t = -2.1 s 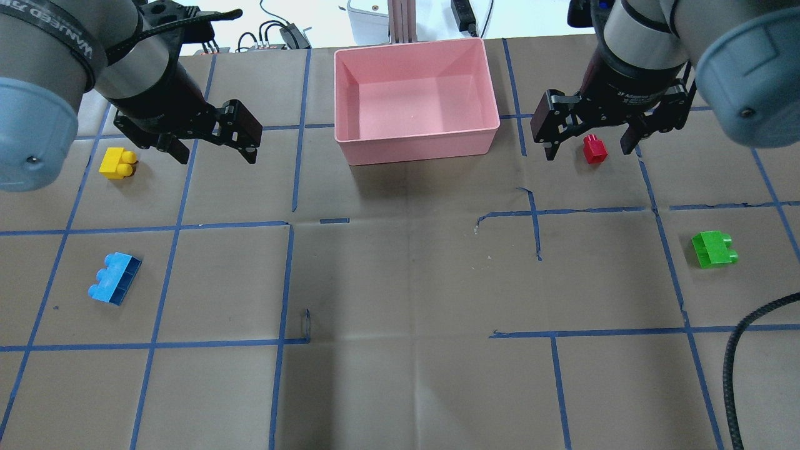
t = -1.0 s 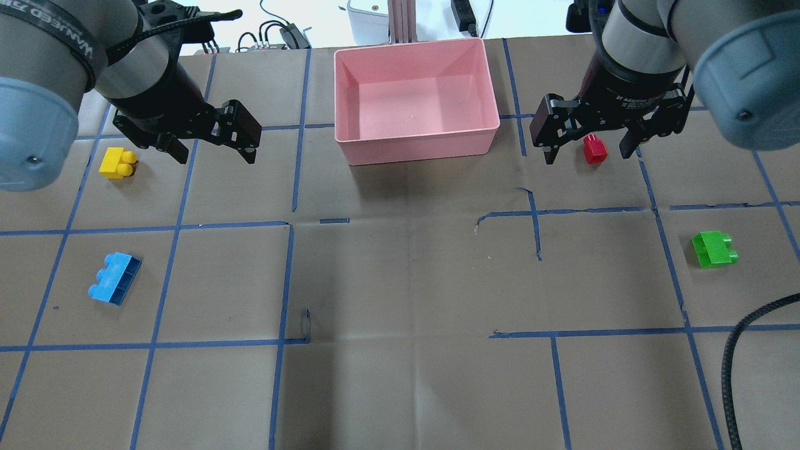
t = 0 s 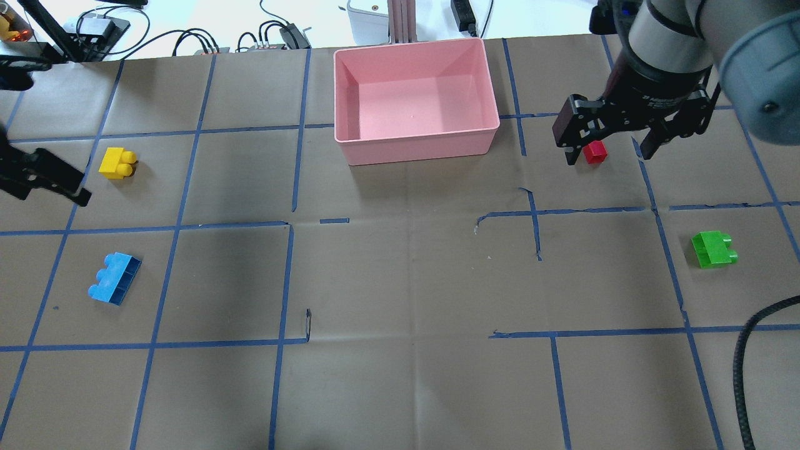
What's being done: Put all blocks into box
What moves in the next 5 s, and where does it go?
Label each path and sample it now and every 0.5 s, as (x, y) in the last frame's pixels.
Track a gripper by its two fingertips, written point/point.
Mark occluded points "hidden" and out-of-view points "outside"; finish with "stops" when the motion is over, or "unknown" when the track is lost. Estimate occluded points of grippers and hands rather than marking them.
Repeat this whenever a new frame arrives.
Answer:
blue block: (114, 278) (114, 278) (114, 278) (114, 278) (114, 278) (114, 278) (114, 278) (111, 279) (99, 278) (61, 223) (69, 149)
green block: (714, 249) (714, 249) (714, 249) (714, 249) (714, 249) (714, 249) (714, 249) (714, 249) (718, 246) (755, 216) (749, 164)
robot's left gripper: (27, 203)/(83, 208) outside outside/(30, 243) (50, 247)/(92, 254) (76, 256)/(112, 267) (95, 261)/(128, 274) (103, 266)/(134, 279) (110, 269)/(132, 278) (97, 267)/(119, 276) (56, 221)/(83, 228) (48, 138)/(79, 140)
robot's right gripper: (577, 159)/(646, 155) (688, 164)/(752, 158) (710, 211)/(767, 208) (712, 233)/(763, 234) (711, 229)/(760, 229) (708, 235)/(755, 236) (700, 246)/(746, 246) (694, 256)/(738, 257) (705, 261)/(739, 261) (740, 235)/(773, 233) (750, 184)/(787, 179)

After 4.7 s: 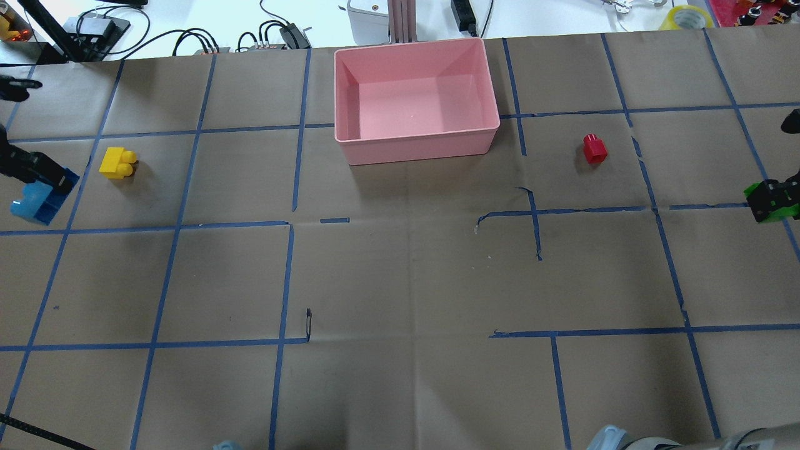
blue block: (44, 196) (85, 118) (210, 62) (316, 67) (374, 86) (384, 109) (385, 120) stops
green block: (771, 201) (735, 140) (631, 109) (561, 83) (502, 59) (465, 45) (447, 56) (434, 89) (422, 122) (418, 134) (418, 134)
robot's left gripper: (43, 187)/(71, 192) (76, 114)/(107, 113) (200, 59)/(231, 52) (317, 62)/(345, 53) (363, 84)/(389, 75) (343, 78)/(381, 64) (260, 54)/(303, 40) (148, 66)/(191, 57) (58, 106)/(99, 100) (30, 127)/(73, 124) (73, 143)/(112, 141)
robot's right gripper: (754, 218)/(789, 216) (724, 161)/(760, 154) (613, 127)/(645, 126) (540, 100)/(567, 102) (482, 76)/(506, 80) (448, 58)/(470, 63) (430, 60)/(458, 67) (433, 72)/(468, 85) (527, 74)/(571, 77) (584, 95)/(631, 92) (579, 134)/(622, 132)

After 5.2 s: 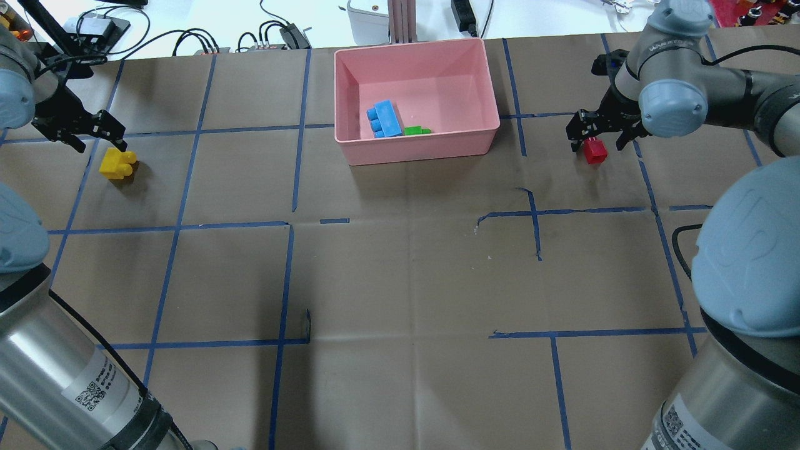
red block: (595, 149) (595, 149) (599, 142) (594, 115) (523, 88) (452, 61) (417, 101) (410, 116) stops
yellow block: (118, 162) (118, 162) (118, 162) (112, 158) (88, 136) (63, 115) (108, 72) (224, 54) (326, 67) (357, 92) (359, 119)
robot's left gripper: (84, 154)/(123, 152) (95, 166)/(133, 164) (102, 170)/(136, 169) (110, 172)/(134, 172) (101, 163)/(126, 163) (58, 129)/(86, 128) (87, 82)/(117, 79) (216, 63)/(246, 56) (324, 76)/(352, 68) (358, 102)/(384, 94) (343, 84)/(385, 71)
robot's right gripper: (576, 148)/(617, 147) (576, 155)/(611, 154) (589, 152)/(604, 151) (596, 124)/(613, 123) (507, 73)/(523, 78) (434, 52)/(450, 58) (414, 56)/(451, 66) (440, 66)/(481, 74) (506, 73)/(557, 72) (548, 121)/(611, 113) (555, 197)/(619, 187)

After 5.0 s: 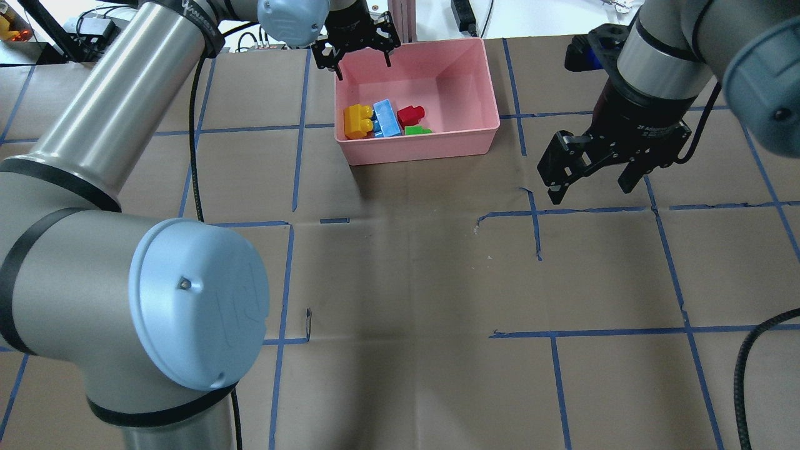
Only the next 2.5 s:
robot's left gripper: (339, 81)/(382, 68) (263, 75)/(313, 64) (206, 135)/(263, 131) (194, 144)/(255, 142) stops
robot's right gripper: (555, 198)/(619, 188) (568, 191)/(637, 184) (568, 187)/(639, 187) (571, 185)/(644, 185) (570, 188)/(641, 187) (568, 188)/(637, 188)

